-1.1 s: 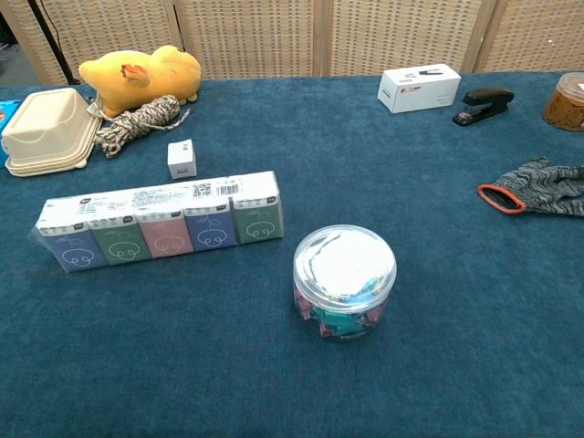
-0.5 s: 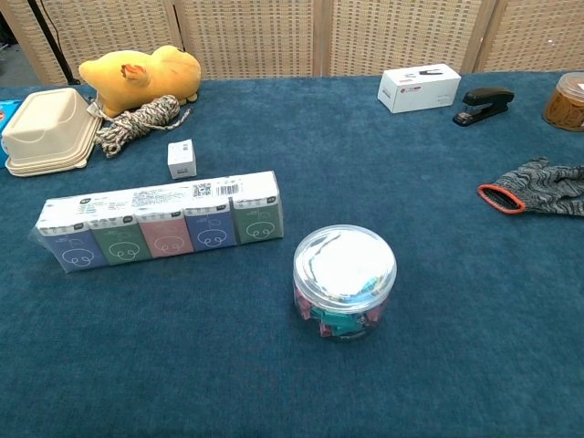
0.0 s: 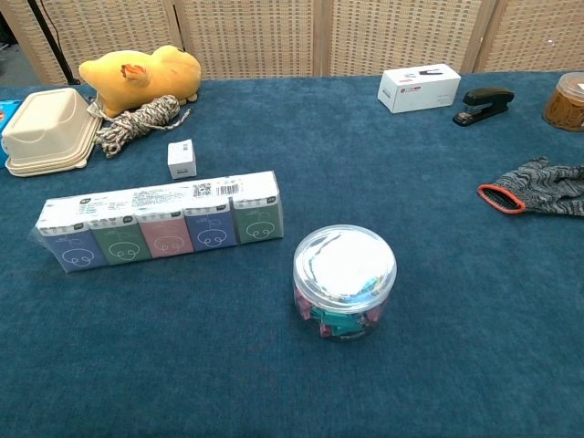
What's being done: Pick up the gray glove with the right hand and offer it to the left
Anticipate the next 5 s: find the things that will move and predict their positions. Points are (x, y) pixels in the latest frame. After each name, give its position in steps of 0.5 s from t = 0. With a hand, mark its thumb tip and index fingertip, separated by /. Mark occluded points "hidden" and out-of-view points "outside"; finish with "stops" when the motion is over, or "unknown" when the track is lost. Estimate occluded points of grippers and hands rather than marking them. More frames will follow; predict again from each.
gray knit glove with orange cuff: (544, 189) (544, 189) (544, 189) (544, 189) (544, 190) (543, 191) (534, 183) (512, 156) (450, 143) (412, 143) (414, 141)
left robot hand: outside outside outside outside outside outside outside (17, 196)/(61, 73) (97, 194)/(188, 70) (145, 196)/(253, 84) (147, 209)/(260, 108)
right robot hand: outside outside (582, 178)/(564, 121) (575, 192)/(533, 147) (565, 200)/(520, 158) (561, 200)/(532, 173) (548, 184)/(534, 165) (523, 163)/(513, 138) (456, 153)/(444, 121) (415, 154)/(408, 122) (416, 149)/(408, 120)

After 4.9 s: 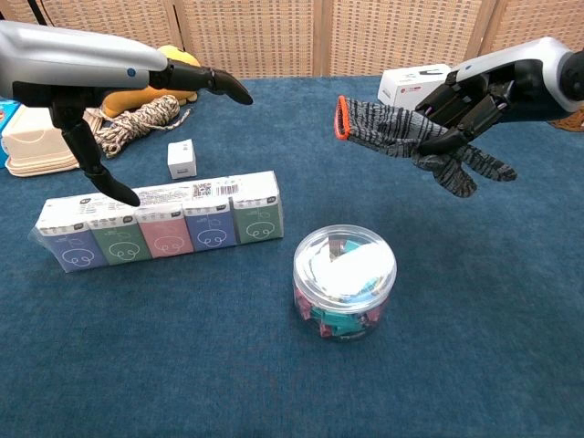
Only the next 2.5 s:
gray knit glove with orange cuff: (417, 141) (401, 143) (398, 138) (401, 133) (405, 138) (408, 136)
left robot hand: (139, 203)/(252, 102) (182, 229)/(293, 130) (200, 229)/(308, 124) (215, 220)/(313, 109) (217, 214)/(316, 103) (225, 214)/(322, 105)
right robot hand: (419, 149)/(412, 120) (402, 152)/(394, 122) (397, 146)/(391, 118) (399, 143)/(394, 115) (403, 150)/(398, 120) (405, 147)/(402, 118)

